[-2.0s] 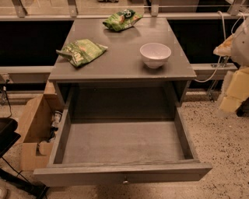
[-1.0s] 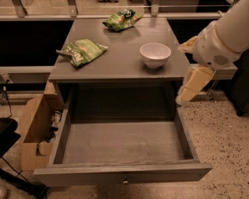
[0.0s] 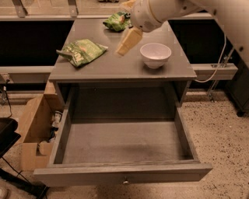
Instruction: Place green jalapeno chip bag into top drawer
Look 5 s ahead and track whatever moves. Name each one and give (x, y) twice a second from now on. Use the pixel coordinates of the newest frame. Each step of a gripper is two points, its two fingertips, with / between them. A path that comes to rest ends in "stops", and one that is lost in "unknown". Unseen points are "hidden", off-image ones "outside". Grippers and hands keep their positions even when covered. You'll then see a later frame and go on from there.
green jalapeno chip bag: (82, 52) (82, 52) (82, 52) (82, 52) (82, 52) (82, 52) (81, 52) (76, 51) (73, 49) (73, 47) (73, 47)
white gripper with yellow fingers: (118, 55)/(121, 5) (112, 55)/(116, 8) (106, 55)/(112, 11) (98, 57)/(106, 16) (86, 62)/(95, 25) (82, 65)/(91, 35) (79, 67)/(88, 40) (78, 63)/(85, 42) (77, 58)/(83, 44) (78, 54)/(83, 45) (79, 52)/(82, 44)

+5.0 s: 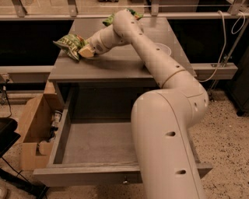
green jalapeno chip bag: (73, 47) (73, 44) (76, 35) (76, 27) (64, 18) (74, 59) (114, 110) (128, 124) (130, 130) (133, 138) (134, 140)
white gripper with yellow fingers: (79, 52)/(82, 44) (80, 48)/(83, 40) (83, 37)/(86, 28) (84, 29)/(89, 20) (74, 21)/(81, 11) (83, 65)/(92, 54) (119, 115)/(128, 108) (133, 129)/(140, 124) (130, 132)/(141, 124) (126, 134)/(145, 122) (121, 140)/(153, 119)

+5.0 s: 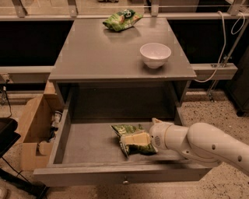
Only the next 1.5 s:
white gripper with yellow fingers: (121, 140)/(153, 119) (120, 141)/(149, 114) (135, 130)/(159, 95) (149, 120)/(169, 80)

